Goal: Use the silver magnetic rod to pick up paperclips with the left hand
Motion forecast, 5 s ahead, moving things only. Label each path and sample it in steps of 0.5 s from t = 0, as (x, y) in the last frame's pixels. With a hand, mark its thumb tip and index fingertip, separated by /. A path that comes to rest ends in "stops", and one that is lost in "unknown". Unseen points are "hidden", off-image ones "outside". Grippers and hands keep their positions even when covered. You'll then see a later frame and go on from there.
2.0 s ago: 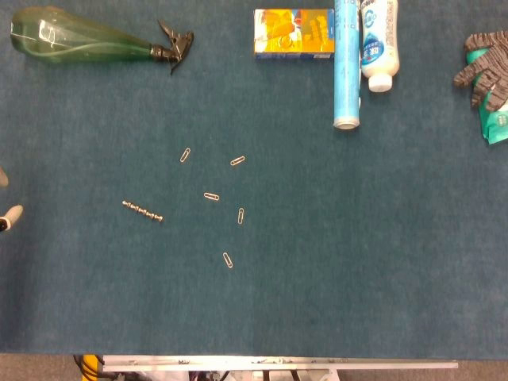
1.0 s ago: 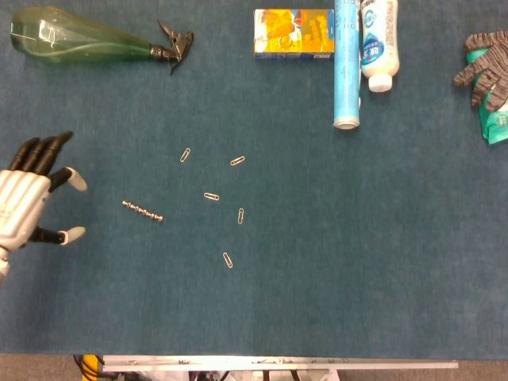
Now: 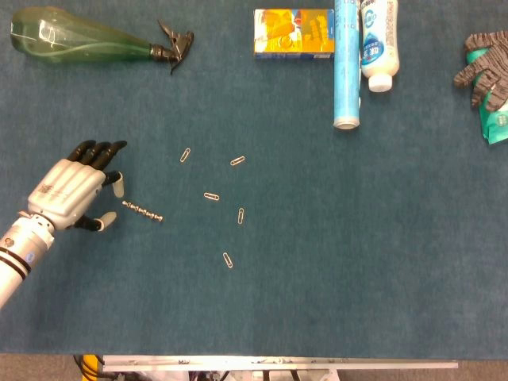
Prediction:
silver magnetic rod: (143, 211) (143, 211) (143, 211) (143, 211) (143, 211) (143, 211) (143, 211) (141, 212) (141, 210) (138, 206) (138, 202)
white and black robot hand: (114, 214)/(120, 195) (124, 214)/(129, 197) (127, 215)/(132, 200) (131, 215)/(136, 200) (133, 214)/(137, 200) (135, 214)/(137, 202) (135, 215)/(137, 203) (136, 214)/(136, 206) (134, 213)/(133, 205) (131, 209)/(129, 200) (133, 206)/(130, 197)

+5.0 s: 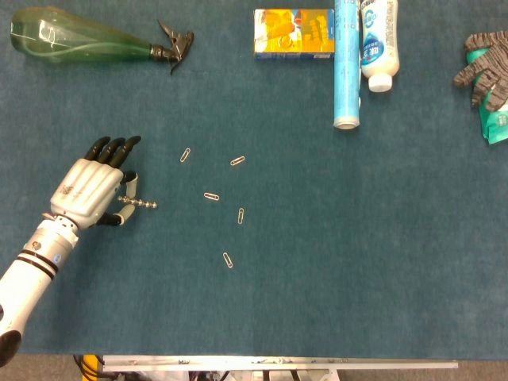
silver magnetic rod: (138, 202) (141, 201) (142, 201) (143, 201) (146, 200) (151, 199) (164, 198) (181, 202) (194, 200) (200, 197) (195, 182)
metal paperclip: (211, 196) (211, 196) (211, 196) (211, 196) (211, 196) (211, 196) (211, 196) (211, 196) (211, 196) (212, 195) (207, 181)
white and black robot hand: (133, 206)/(130, 197) (136, 205)/(134, 196) (138, 204)/(136, 196) (141, 204)/(138, 197) (145, 204)/(141, 197) (151, 203)/(147, 196) (164, 204)/(160, 196) (182, 207)/(178, 199) (194, 206)/(191, 198) (200, 202)/(196, 194) (196, 188)/(191, 180)

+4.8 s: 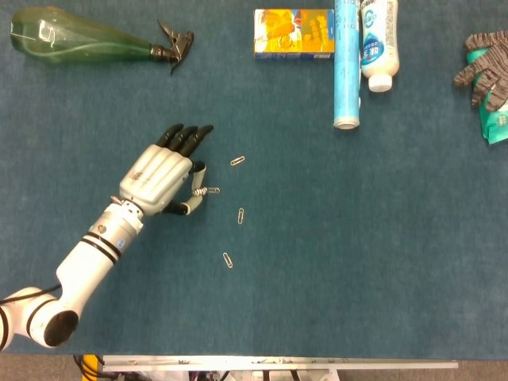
silver magnetic rod: (200, 191) (188, 169) (190, 163) (187, 160) (194, 164) (215, 167) (223, 165) (220, 162) (172, 157) (121, 167) (106, 179)
metal paperclip: (212, 190) (200, 167) (202, 161) (197, 159) (206, 164) (226, 166) (234, 164) (231, 161) (185, 154) (136, 166) (129, 184)
metal paperclip: hidden hidden (185, 155) (188, 155) (198, 161) (217, 163) (225, 161) (222, 157) (174, 151) (125, 164) (122, 179)
metal paperclip: (237, 160) (237, 160) (237, 160) (237, 160) (237, 160) (237, 160) (238, 161) (230, 159) (185, 153) (136, 165) (129, 183)
white and black robot hand: (200, 197)/(196, 189) (189, 174)/(183, 167) (191, 167)/(186, 160) (188, 164)/(183, 157) (196, 169)/(190, 162) (217, 171)/(212, 164) (225, 169)/(219, 162) (222, 166)/(216, 159) (175, 162)/(168, 154) (124, 170)/(118, 161) (108, 179)/(109, 163)

